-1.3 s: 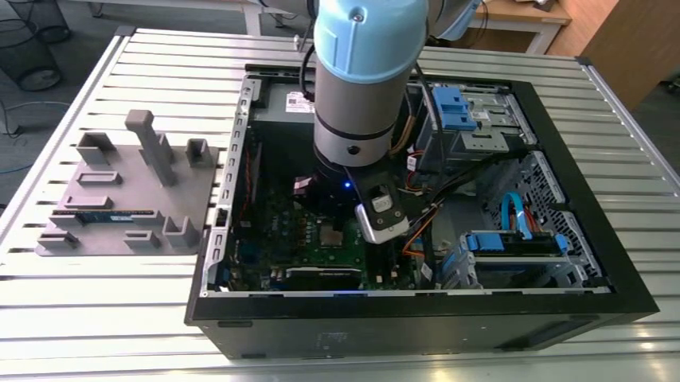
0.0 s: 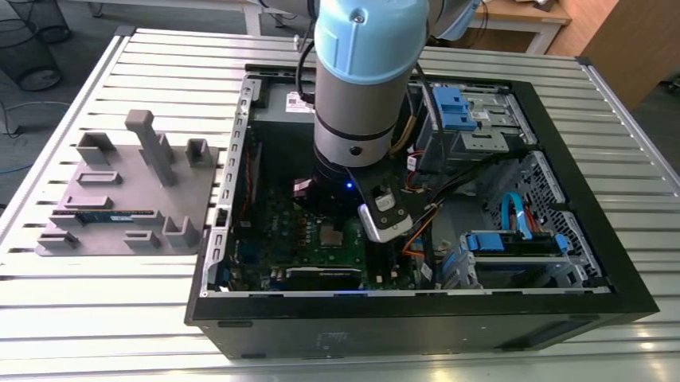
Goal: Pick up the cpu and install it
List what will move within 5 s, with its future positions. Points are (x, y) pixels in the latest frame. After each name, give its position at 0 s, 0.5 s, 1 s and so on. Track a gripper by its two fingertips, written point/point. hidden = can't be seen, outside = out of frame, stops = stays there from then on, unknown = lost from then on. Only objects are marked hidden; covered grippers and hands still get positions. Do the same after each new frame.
gripper: (344, 229)/(344, 229) (347, 228)/(347, 228) (350, 228)/(349, 228) (350, 228)/(349, 228) (350, 226)/(350, 226) (350, 226)/(349, 226) (350, 225)/(349, 225) (351, 225)/(351, 225) (355, 224)/(355, 224) (358, 221)/(358, 222) (358, 218)/(358, 218)

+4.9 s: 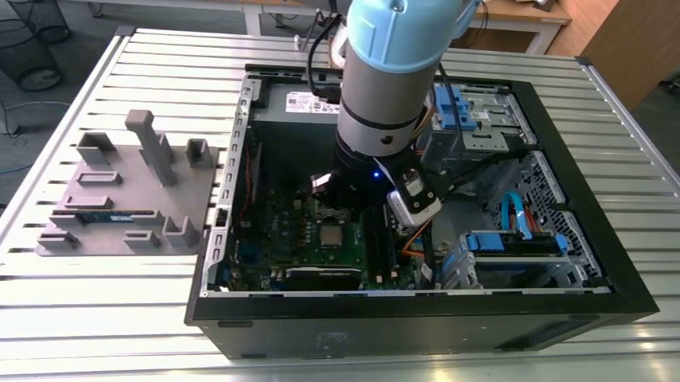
gripper: (358, 219)/(358, 219) (360, 218)/(360, 218) (361, 215)/(361, 215) (361, 211)/(361, 211) (362, 209)/(362, 209) (364, 207)/(364, 207) (366, 205)/(365, 205) (366, 204)/(366, 204) stops

